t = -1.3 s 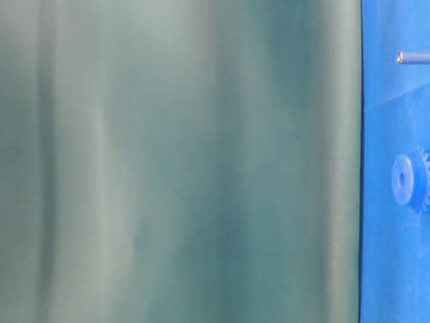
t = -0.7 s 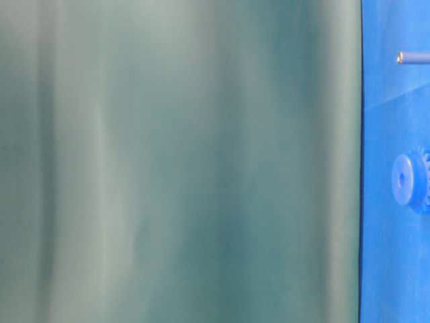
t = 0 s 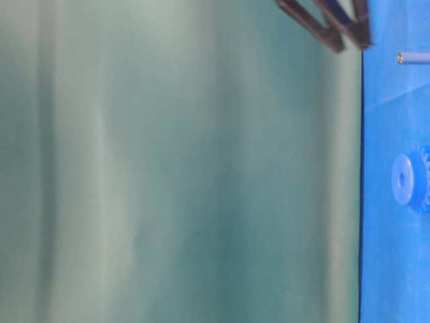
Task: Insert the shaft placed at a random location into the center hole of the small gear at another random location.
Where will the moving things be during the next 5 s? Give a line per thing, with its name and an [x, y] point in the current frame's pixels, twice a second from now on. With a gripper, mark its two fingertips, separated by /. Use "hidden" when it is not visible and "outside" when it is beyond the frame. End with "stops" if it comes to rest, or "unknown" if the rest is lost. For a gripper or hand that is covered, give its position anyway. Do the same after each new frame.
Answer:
metal shaft: [423, 58] [423, 58] [423, 58] [397, 54] [373, 58] [361, 111] [353, 167] [358, 178] [380, 179] [388, 179] [399, 180]
black robot gripper: [366, 46]/[339, 50] [415, 64]/[384, 63] [406, 67]/[399, 67] [376, 64]/[370, 64] [349, 68]/[345, 68] [338, 120]/[334, 120] [331, 177]/[328, 176] [337, 188]/[334, 187] [360, 190]/[357, 188] [367, 190]/[363, 188] [380, 190]/[376, 189]

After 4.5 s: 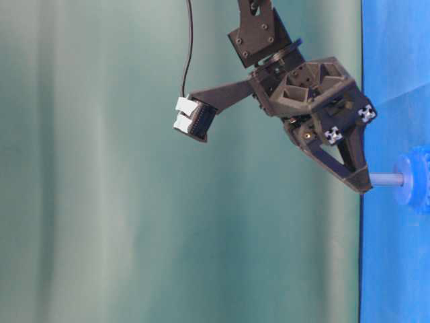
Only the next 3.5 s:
metal shaft: [388, 179] [399, 180] [411, 180] [417, 181] stops
black robot gripper: [367, 190]/[363, 188] [380, 190]/[376, 189] [392, 190]/[389, 189] [397, 193]/[392, 187] [370, 198]/[364, 185] [293, 187]/[287, 181] [299, 151]/[291, 148] [293, 97]/[278, 96]

